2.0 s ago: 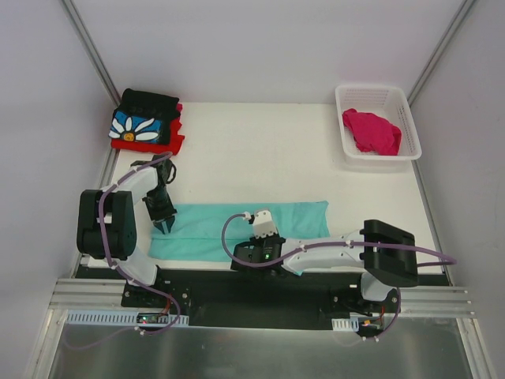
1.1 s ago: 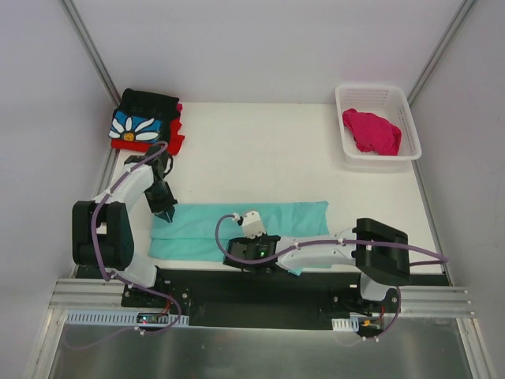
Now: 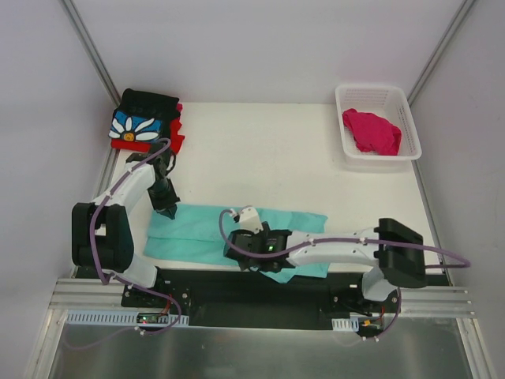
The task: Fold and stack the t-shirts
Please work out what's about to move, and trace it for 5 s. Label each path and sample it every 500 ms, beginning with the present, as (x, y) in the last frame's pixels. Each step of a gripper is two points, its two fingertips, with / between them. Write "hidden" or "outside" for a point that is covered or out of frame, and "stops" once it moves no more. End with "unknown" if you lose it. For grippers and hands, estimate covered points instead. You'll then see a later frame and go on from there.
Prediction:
teal t-shirt: (238, 239) (238, 239) (238, 239) (238, 239) (241, 227) (243, 203) (242, 197) stops
robot's left gripper: (172, 217)/(173, 217) (178, 217)/(179, 217) (180, 217)/(180, 216) (186, 225)/(186, 225) (189, 218)/(190, 218) (193, 186)/(194, 186) (186, 175)/(187, 175) (183, 192)/(184, 192) stops
robot's right gripper: (245, 256)/(263, 248) (284, 223)/(302, 223) (303, 225)/(320, 227) (296, 236)/(312, 236) (298, 221)/(313, 223) (304, 190)/(317, 192) (294, 190)/(308, 191) (292, 224)/(305, 224) (273, 223)/(283, 219) (274, 229)/(283, 224) (268, 231)/(276, 225)

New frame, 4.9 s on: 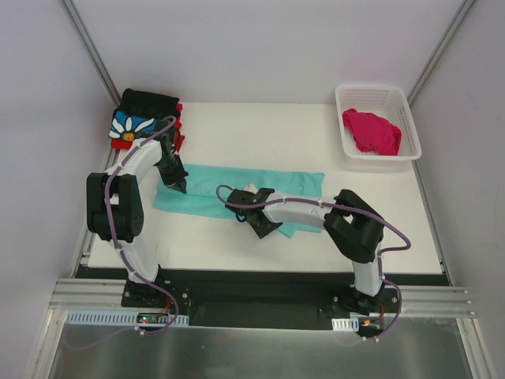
robot's left gripper: (185, 192)/(186, 191) (185, 192)/(186, 191) (185, 192)/(186, 192) (185, 192)/(186, 192) (185, 194)/(188, 193) (171, 190)/(173, 189) (163, 192)/(167, 190) (159, 194)/(165, 191) (162, 195)/(166, 192) (164, 186)/(165, 186) (156, 168)/(157, 168)
robot's right gripper: (268, 231)/(276, 226) (272, 226)/(280, 221) (272, 227)/(279, 222) (276, 225)/(277, 225) (279, 223)/(279, 223) (292, 222)/(292, 222) (293, 222)/(293, 222) (293, 222)/(293, 222) (293, 223)/(293, 223) (294, 220)/(294, 220) (311, 207)/(311, 207)

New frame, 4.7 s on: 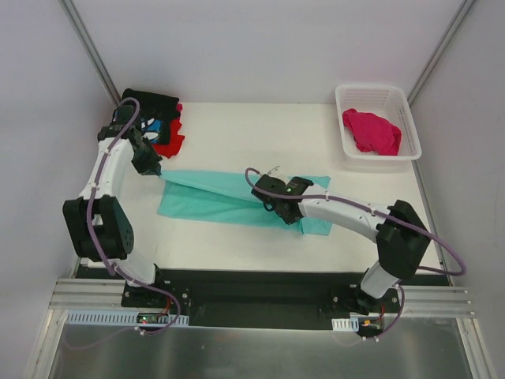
teal t-shirt: (246, 200) (246, 202) (245, 204) (246, 202) (246, 196) (246, 187) (246, 183) (244, 180) (241, 179) (241, 184) (241, 187)
robot's left gripper: (159, 173)/(159, 173) (158, 171)/(158, 170) (153, 170)/(154, 169) (154, 168)/(154, 168) (160, 152)/(160, 152) (164, 133)/(165, 132) (169, 133)/(170, 133) (164, 123)/(164, 123) (165, 130)/(166, 130) (166, 140)/(167, 140) (164, 140)/(164, 140)
robot's right gripper: (299, 213)/(299, 213) (321, 200)/(321, 200) (327, 195)/(327, 195) (328, 194)/(328, 194) (328, 175)/(328, 175) (321, 159)/(321, 159) (320, 144)/(320, 144) (309, 133)/(309, 133) (292, 155)/(292, 155) (292, 169)/(292, 169) (292, 188)/(292, 188)

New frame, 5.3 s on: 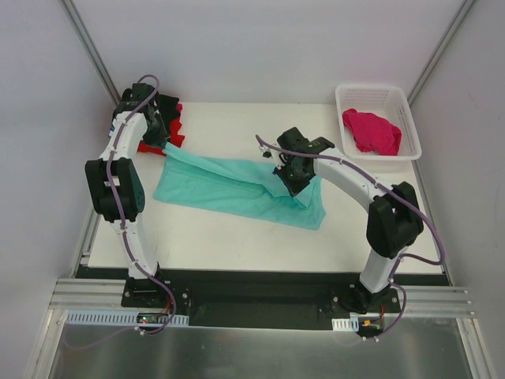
teal t-shirt: (241, 188) (241, 190) (241, 192) (242, 193) (243, 193) (243, 193) (243, 193) (243, 193) (245, 193) (249, 193) (259, 194)
robot's left gripper: (163, 147)/(163, 146) (162, 158)/(163, 158) (158, 159)/(159, 158) (159, 166)/(160, 165) (148, 169)/(170, 161) (152, 168)/(177, 159) (176, 169)/(200, 160) (183, 182)/(206, 172) (181, 182)/(204, 173) stops
robot's right gripper: (292, 195)/(292, 195) (293, 199)/(293, 199) (292, 204)/(292, 204) (293, 206)/(293, 206) (282, 215)/(299, 199) (280, 201)/(301, 189) (276, 194)/(299, 190) (266, 213)/(287, 217) (271, 218)/(292, 221) (281, 221)/(304, 224) (306, 215)/(330, 219)

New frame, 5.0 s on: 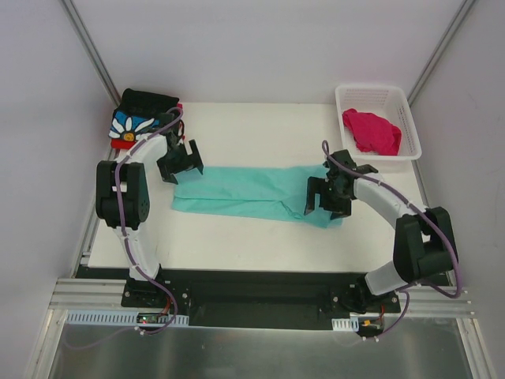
teal t-shirt: (260, 194) (260, 194) (260, 194) (260, 194) (260, 194) (260, 194) (261, 198) (266, 204) (268, 208) stops
robot's left gripper: (178, 182)/(202, 173) (178, 182)/(202, 173) (150, 160)/(174, 149) (147, 169)/(170, 157) (146, 170)/(170, 159) (146, 171)/(170, 160) (146, 169)/(170, 158) (147, 169)/(171, 158) (190, 179)/(215, 174) (190, 211)/(217, 207) (193, 216)/(219, 212)
robot's right gripper: (305, 213)/(330, 217) (256, 204)/(279, 201) (233, 206)/(251, 207) (230, 213)/(248, 214) (219, 219)/(236, 218) (209, 207)/(225, 207) (213, 215)/(229, 215) (233, 239)/(251, 236) (253, 229)/(275, 225) (297, 206)/(324, 209) (312, 191)/(338, 195)

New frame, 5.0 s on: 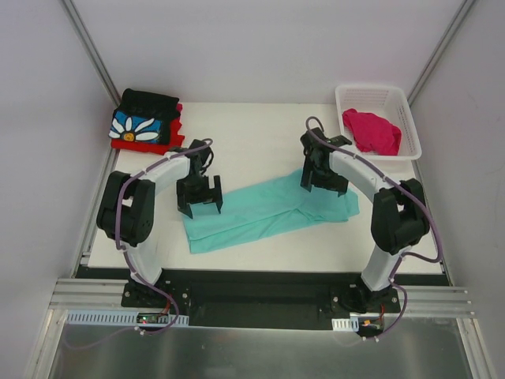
robot's left gripper: (193, 216)/(219, 212) (191, 222)/(217, 218) (192, 229)/(219, 225) (195, 237)/(222, 234) (194, 238)/(222, 234) (194, 237)/(222, 234) (194, 238)/(222, 234) (194, 238)/(222, 234) (194, 238)/(221, 234) (193, 240)/(221, 237) (197, 247)/(225, 245)
robot's right gripper: (313, 190)/(339, 194) (330, 189)/(355, 196) (322, 182)/(346, 187) (313, 182)/(338, 185) (308, 188)/(334, 191) (303, 184)/(305, 184) (319, 178)/(319, 178) (329, 181)/(329, 181) (316, 184)/(316, 184) (314, 190)/(314, 190) (305, 177)/(305, 177)

